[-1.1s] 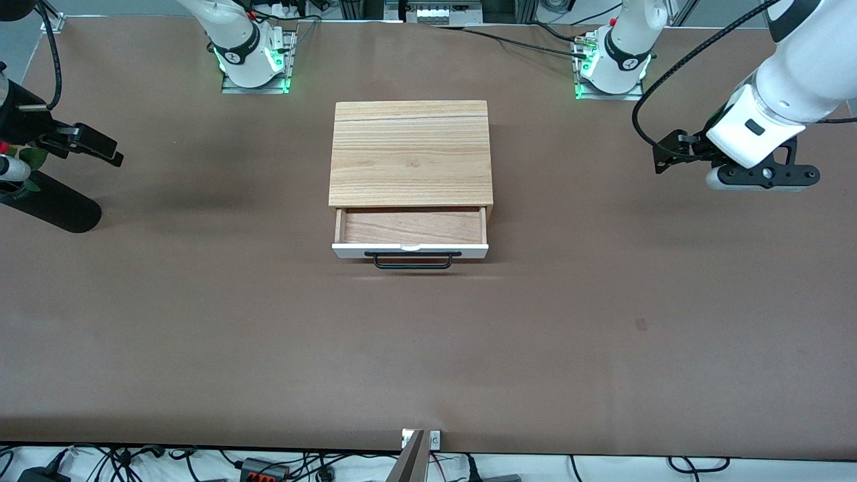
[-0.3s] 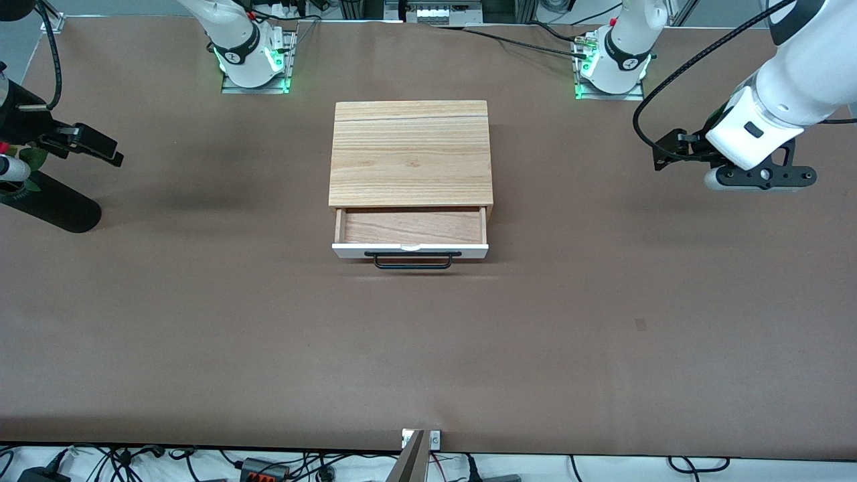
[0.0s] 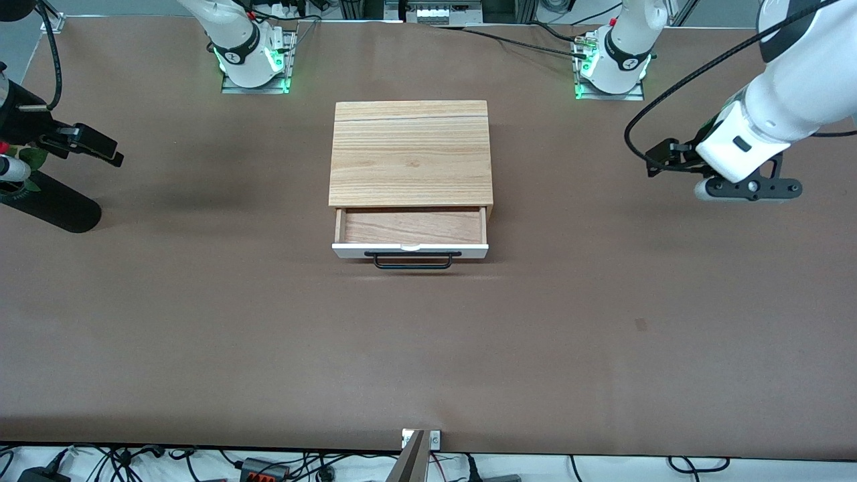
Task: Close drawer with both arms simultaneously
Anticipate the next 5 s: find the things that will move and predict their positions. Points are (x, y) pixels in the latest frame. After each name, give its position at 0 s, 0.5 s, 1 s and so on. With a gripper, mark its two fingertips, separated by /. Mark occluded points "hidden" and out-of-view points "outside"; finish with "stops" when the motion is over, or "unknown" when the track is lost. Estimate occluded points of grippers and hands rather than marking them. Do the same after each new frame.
white-fronted wooden drawer with black handle: (411, 233) (411, 233) (411, 233) (411, 233) (411, 233) (411, 233) (411, 231) (412, 220) (413, 214) stops
robot's left gripper: (649, 173)/(700, 174) (602, 212)/(647, 216) (562, 262)/(604, 268) (528, 282)/(567, 287) (486, 267)/(523, 277) (475, 261)/(512, 272) (475, 252)/(511, 263) (468, 233)/(503, 243) (469, 220)/(504, 230) stops
robot's right gripper: (72, 154)/(121, 162) (88, 154)/(135, 161) (123, 177)/(170, 181) (222, 264)/(265, 261) (299, 302)/(338, 295) (334, 288)/(371, 279) (336, 277)/(371, 268) (334, 257)/(369, 247) (339, 243)/(373, 232) stops

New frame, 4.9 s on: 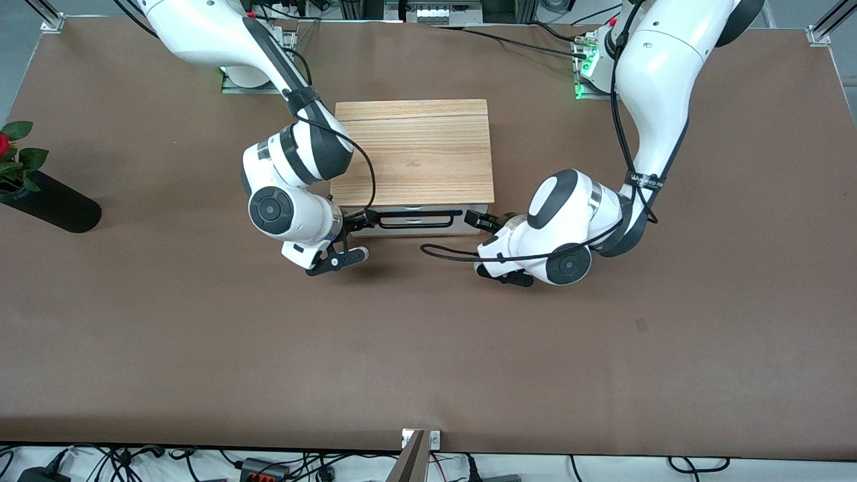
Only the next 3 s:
robot's left gripper: (471, 215)/(505, 225) (496, 249)/(531, 256) (568, 253)/(609, 258) (664, 241)/(707, 235) (672, 200)/(722, 194) (657, 176)/(707, 168) (656, 175)/(707, 167)
robot's right gripper: (336, 236)/(371, 225) (296, 251)/(335, 241) (203, 211)/(251, 204) (112, 202)/(166, 203) (79, 177)/(134, 179) (66, 159)/(119, 165) (61, 158)/(111, 164)

